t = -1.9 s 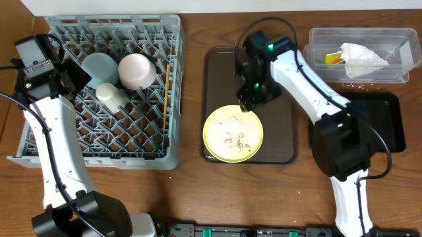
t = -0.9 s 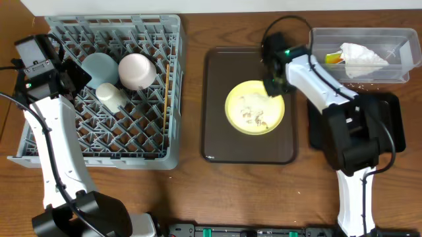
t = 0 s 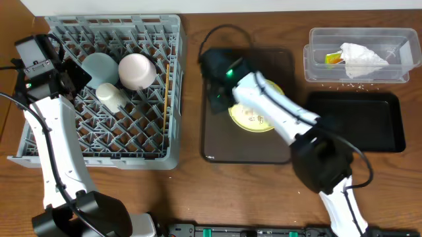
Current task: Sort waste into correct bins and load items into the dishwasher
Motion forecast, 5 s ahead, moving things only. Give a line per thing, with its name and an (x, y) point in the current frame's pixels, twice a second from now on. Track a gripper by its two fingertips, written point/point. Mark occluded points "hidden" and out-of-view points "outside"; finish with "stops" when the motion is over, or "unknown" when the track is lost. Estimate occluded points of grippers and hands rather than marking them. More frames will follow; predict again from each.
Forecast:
yellow plate: (256, 105) (257, 105) (257, 102) (259, 96) (262, 85) (279, 70) (328, 61) (361, 79) (358, 92) (356, 100) (352, 101)
rice and food scraps: (256, 109) (257, 109) (258, 106) (259, 100) (261, 89) (277, 76) (327, 70) (357, 90) (360, 105) (361, 114) (360, 118)
robot's right gripper: (216, 105)/(228, 99) (223, 115)/(236, 109) (229, 113)/(229, 113) (235, 108)/(235, 108) (239, 103)/(239, 103) (246, 77)/(246, 77) (295, 59)/(295, 59) (337, 59)/(337, 59) (348, 68)/(348, 68) (339, 72)/(339, 72) (344, 71)/(344, 71)

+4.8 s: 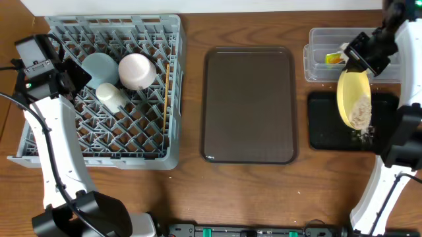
yellow plate: (354, 99) (349, 103) (357, 104) (343, 112) (351, 106) (352, 100) (349, 95) (320, 85) (263, 54) (203, 24) (176, 29)
rice and food scraps: (361, 114) (360, 123) (365, 123) (363, 125) stops
robot's right gripper: (344, 70)/(344, 70) (344, 74)/(344, 74) (353, 72)/(353, 72) (344, 81)/(344, 81) (357, 74)/(357, 74) (362, 67)/(362, 67) (361, 67)/(361, 67) (327, 59)/(327, 59) (263, 12)/(263, 12) (206, 5)/(206, 5) (159, 34)/(159, 34)

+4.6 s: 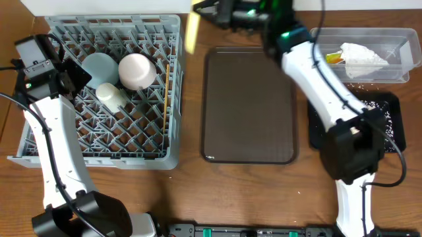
yellow plate: (193, 21) (170, 31) (161, 63) (159, 81) stops
robot's right gripper: (189, 11)/(189, 11) (159, 39)/(159, 39) (156, 53)/(157, 53) (162, 53)/(174, 51) (251, 30)/(283, 34) (306, 78)/(344, 80) (300, 85)/(339, 84) (299, 87)/(337, 84) (299, 78)/(336, 72) (298, 103)/(333, 96) (307, 127)/(342, 119)

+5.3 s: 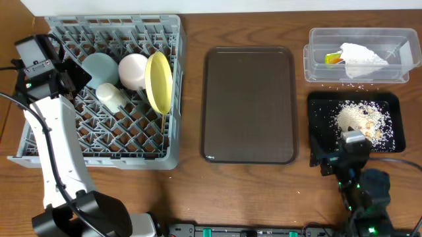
robot's left gripper: (50, 102)/(74, 78) (50, 102)/(74, 78) (49, 102)/(74, 78) (49, 102)/(74, 78) (49, 102)/(74, 78) (50, 102)/(74, 78) (76, 123)/(100, 101) (106, 136)/(128, 117) (108, 137)/(132, 121) (115, 149)/(142, 136) (140, 140)/(169, 136)
robot's right gripper: (312, 135)/(347, 129) (328, 135)/(366, 134) (335, 134)/(374, 133) stops

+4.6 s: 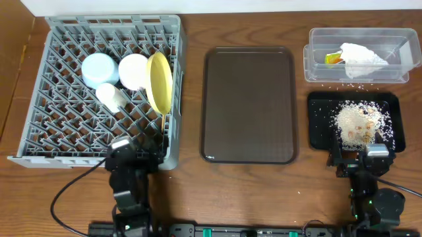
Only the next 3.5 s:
robot's left gripper: (120, 147)/(148, 137) (142, 138)/(172, 136) (139, 135)/(170, 134) stops

